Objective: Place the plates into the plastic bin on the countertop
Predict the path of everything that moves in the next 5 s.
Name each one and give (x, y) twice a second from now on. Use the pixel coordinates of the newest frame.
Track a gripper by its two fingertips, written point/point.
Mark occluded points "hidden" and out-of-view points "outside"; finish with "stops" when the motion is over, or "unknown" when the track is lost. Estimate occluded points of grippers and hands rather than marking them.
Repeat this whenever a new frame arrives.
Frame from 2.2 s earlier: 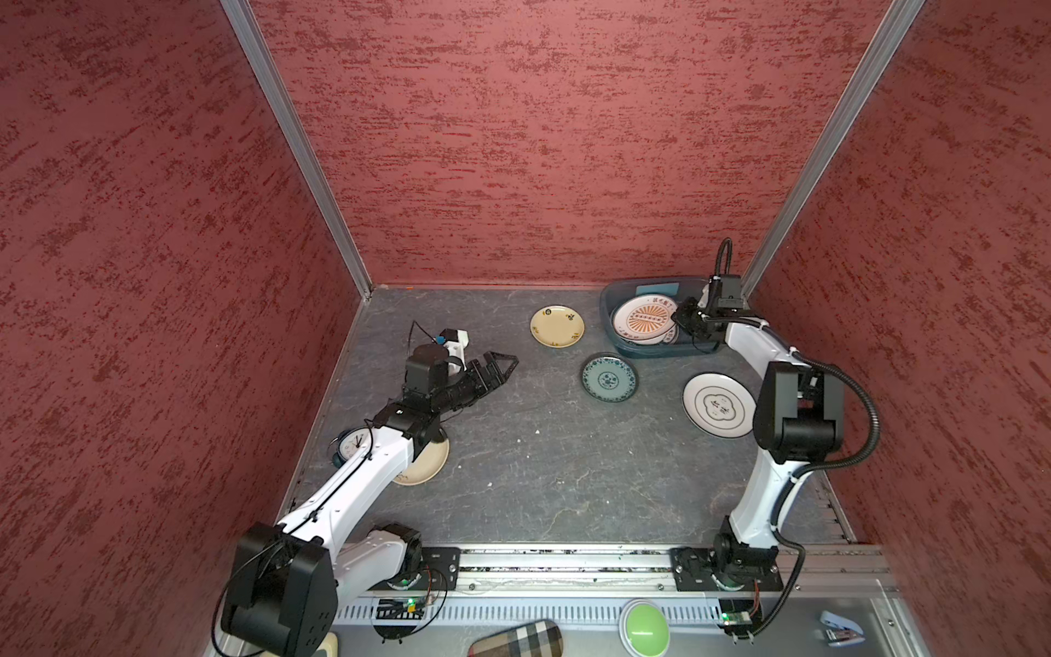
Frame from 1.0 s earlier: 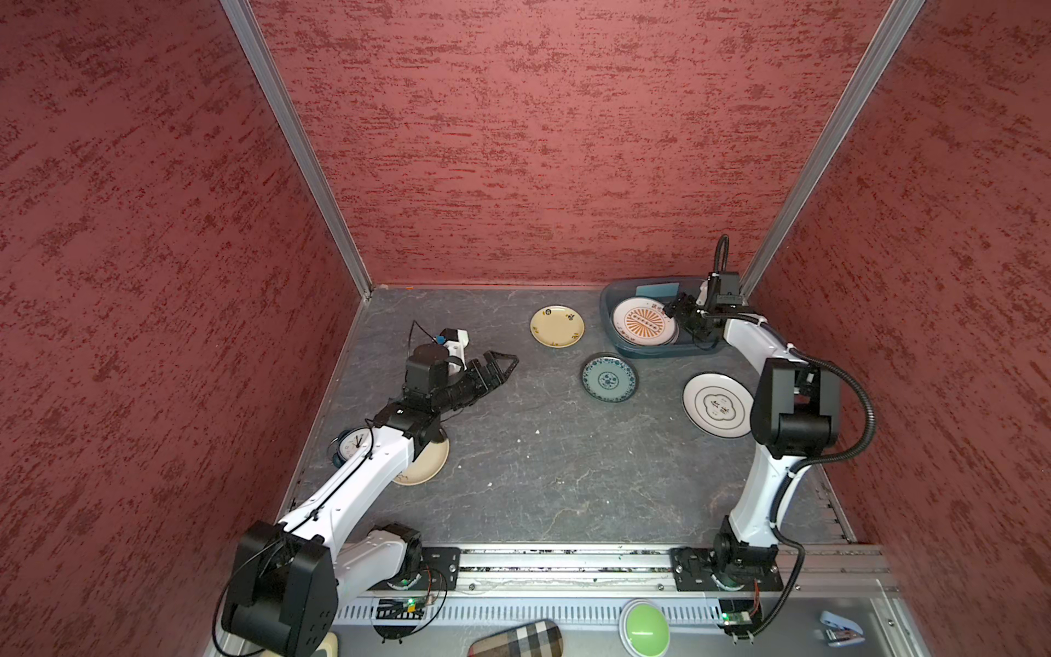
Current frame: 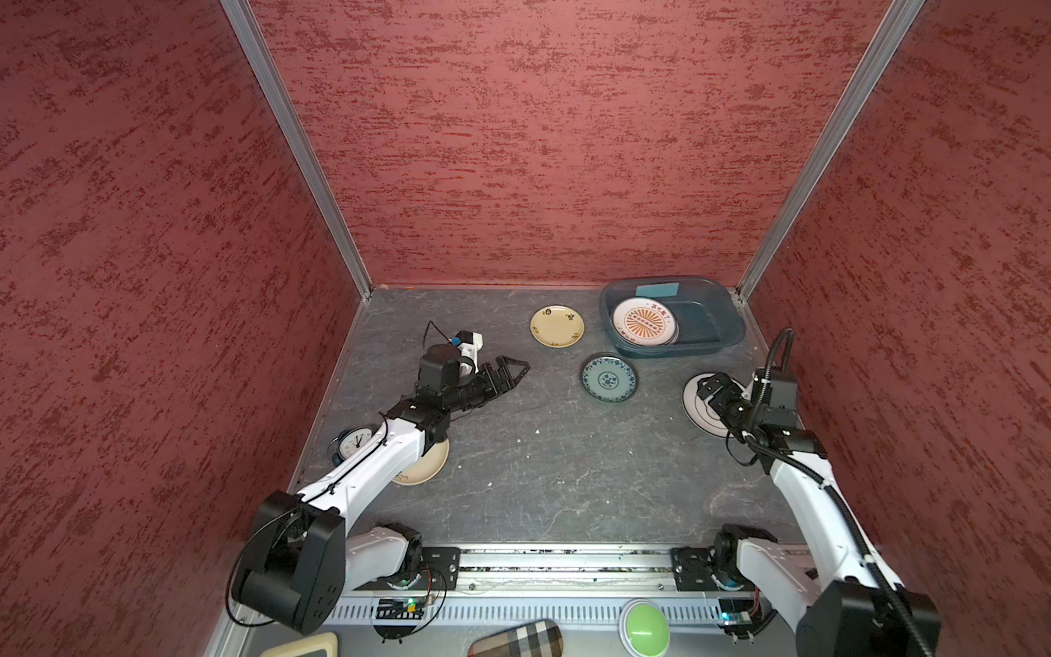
white plate with dark rim: (719, 404) (719, 404) (719, 404) (719, 404) (719, 403) (719, 400) (714, 396) (706, 391) (704, 391) (700, 397) (690, 397)
robot's left gripper: (505, 380)/(528, 366) (510, 378)/(533, 367) (502, 382)/(526, 370) (500, 384)/(523, 371) (501, 379)/(522, 367) (550, 385)/(562, 374) (561, 389)/(575, 382) stops
robot's right gripper: (701, 382)/(727, 412) (696, 410)/(712, 446) (712, 424)/(719, 449) (715, 430)/(718, 452) (716, 431)/(721, 451) (713, 418)/(720, 436) (714, 419)/(718, 429) (718, 420)/(719, 423) stops

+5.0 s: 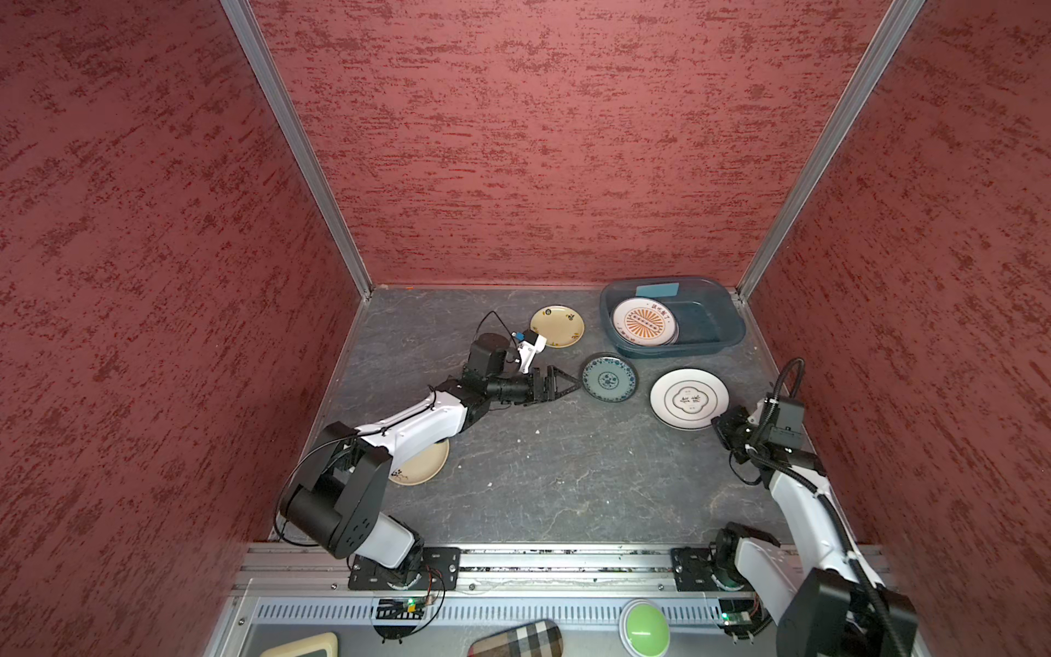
white plate with dark rim: (690, 397) (681, 369) (671, 341) (660, 313) (651, 308) (645, 308) (643, 311) (641, 314) stops
robot's left gripper: (558, 390)/(579, 385) (556, 382)/(578, 376) (555, 375)/(580, 372) (545, 371)/(573, 369) (539, 369)/(568, 366) (538, 370)/(567, 367) (535, 372)/(564, 368) (535, 371)/(563, 367) (528, 372)/(557, 366) (504, 383)/(532, 371) (521, 382)/(545, 370)
robot's right gripper: (713, 420)/(714, 421) (713, 389)/(713, 390) (713, 352)/(713, 353) (689, 326)/(690, 327) (680, 317)/(680, 318) (668, 318)/(669, 319) (667, 320)/(668, 321) (666, 320)/(673, 329) (670, 315)/(683, 330) (667, 334)/(681, 351) (649, 390)/(659, 407)

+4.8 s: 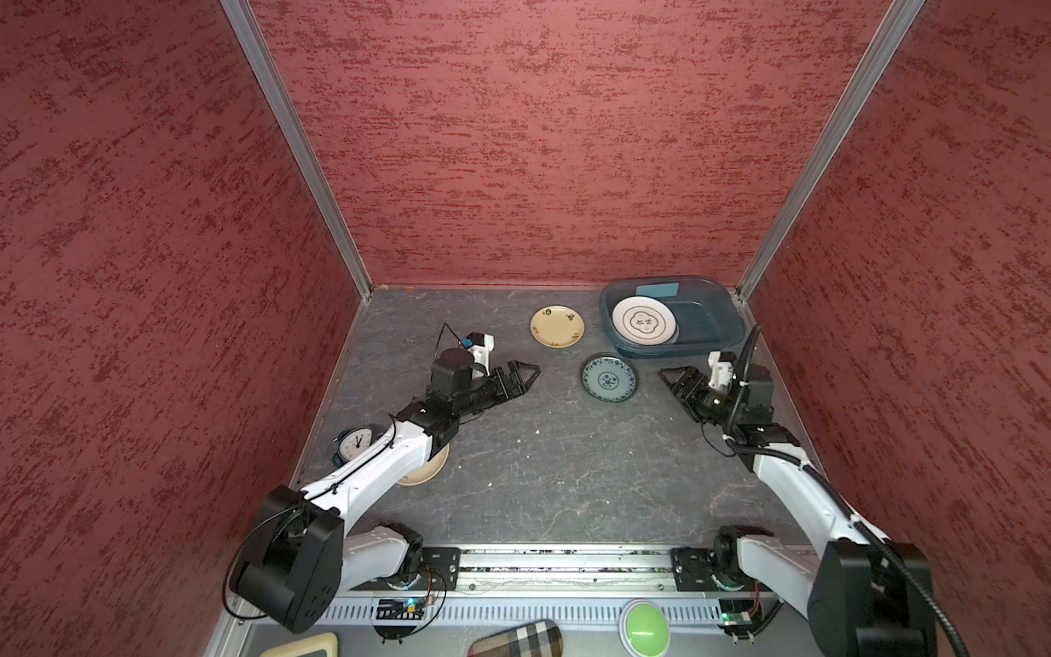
teal patterned plate: (609, 378) (609, 378) (609, 378) (610, 380) (614, 382) (616, 382) (615, 380) (618, 385) (627, 350) (638, 327) (645, 322)
robot's left gripper: (513, 381)/(538, 370) (526, 383)/(550, 371) (532, 390)/(555, 378) (535, 397)/(558, 384) (535, 397)/(558, 384) (535, 397)/(558, 384) (536, 396)/(558, 383) (533, 396)/(556, 382) (525, 393)/(547, 379) (515, 392)/(537, 378) (504, 392)/(528, 377)
robot's right gripper: (659, 372)/(672, 390) (640, 391)/(648, 405) (634, 377)/(639, 386) (631, 376)/(635, 383) (636, 375)/(644, 383) (641, 379)/(651, 387) (639, 384)/(642, 386) (643, 393)/(643, 394) (652, 360)/(653, 360) (669, 321)/(670, 321) (672, 329)/(672, 330)

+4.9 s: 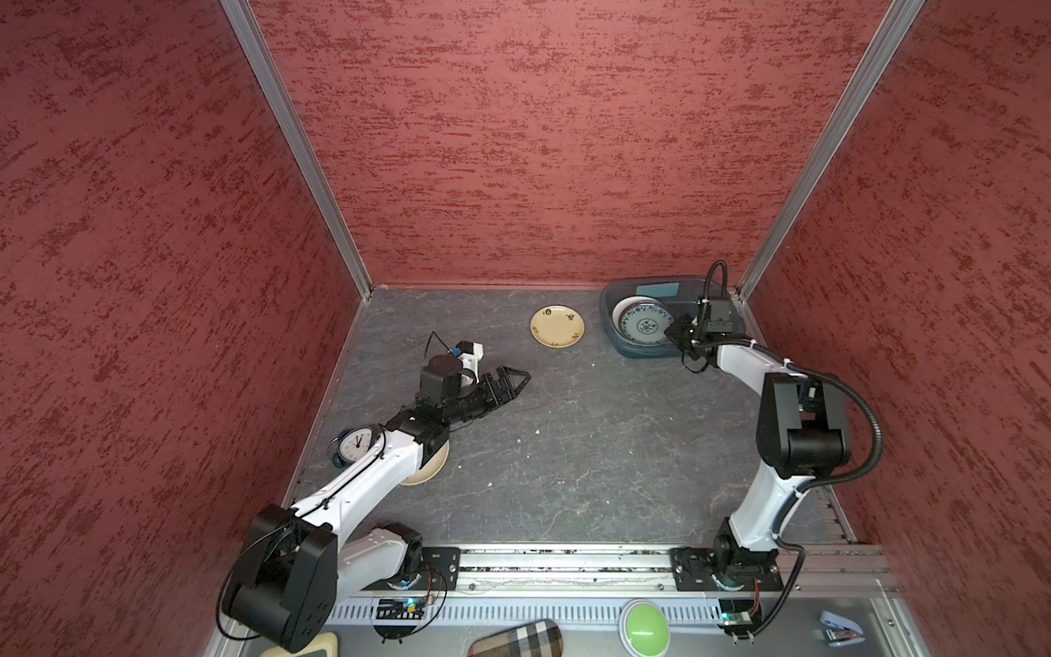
cream plate with dark patch: (417, 457) (417, 457) (417, 457) (417, 457) (418, 449) (419, 447) (419, 445) (418, 442) (417, 439) (429, 434) (443, 431)
robot's left gripper: (505, 391)/(528, 376) (504, 393)/(528, 378) (499, 396)/(524, 379) (457, 415)/(486, 391) (415, 492)/(443, 453) (420, 503)/(442, 460) (424, 504)/(438, 469) (426, 496)/(436, 469) (430, 477)/(436, 459) (432, 471)/(436, 460) (431, 465)/(435, 459)
robot's right gripper: (673, 331)/(673, 332) (671, 321)/(671, 322) (661, 310)/(678, 328) (678, 295)/(702, 317) (639, 335)/(661, 349) (632, 339)/(653, 351) (630, 341)/(651, 353) (618, 352)/(635, 360) (615, 368)/(632, 376) (616, 360)/(633, 370) (617, 355)/(634, 367)

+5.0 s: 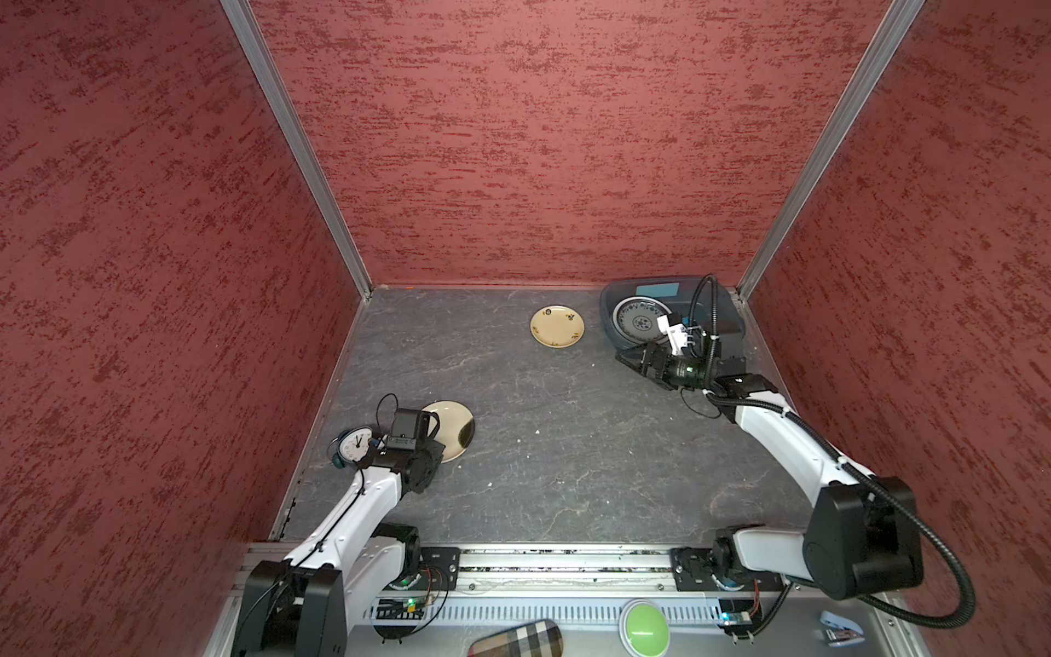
cream plate with dark patch: (443, 430) (459, 416) (476, 405) (505, 381) (551, 350) (594, 337) (620, 325) (630, 321) (637, 317) stops
robot's left gripper: (431, 464)/(435, 458) (439, 436)/(440, 435) (447, 426)/(448, 425) (479, 397)/(479, 396) (520, 362)/(521, 361) (570, 341)/(571, 341) (593, 325)/(595, 325) (603, 325)/(604, 325) (611, 317)/(612, 317) stops
robot's right gripper: (617, 355)/(634, 367) (617, 358)/(634, 369) (616, 357)/(633, 369) (618, 358)/(635, 373) (643, 359)/(659, 378) (668, 358)/(683, 379) (672, 361)/(688, 382) (676, 363)/(695, 385) stops

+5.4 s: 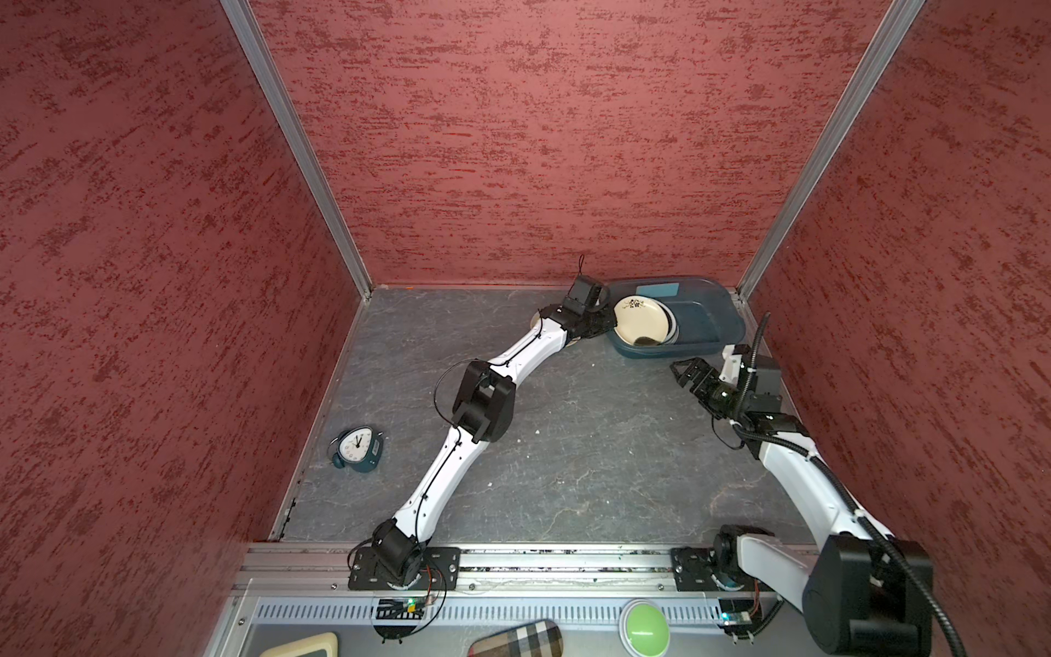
robot's left gripper: (613, 320)/(616, 319) (610, 318)/(626, 313) (589, 321)/(620, 311) (520, 333)/(552, 319) (472, 371)/(498, 354) (463, 383)/(487, 364) (456, 384)/(479, 363) (451, 390)/(473, 368) stops
robot's right gripper: (673, 365)/(696, 388) (673, 364)/(696, 387) (662, 354)/(685, 373) (592, 358)/(616, 370) (558, 357)/(579, 368) (555, 337)/(573, 347) (558, 332)/(577, 343) (563, 330)/(580, 340) (567, 330)/(578, 337) stops

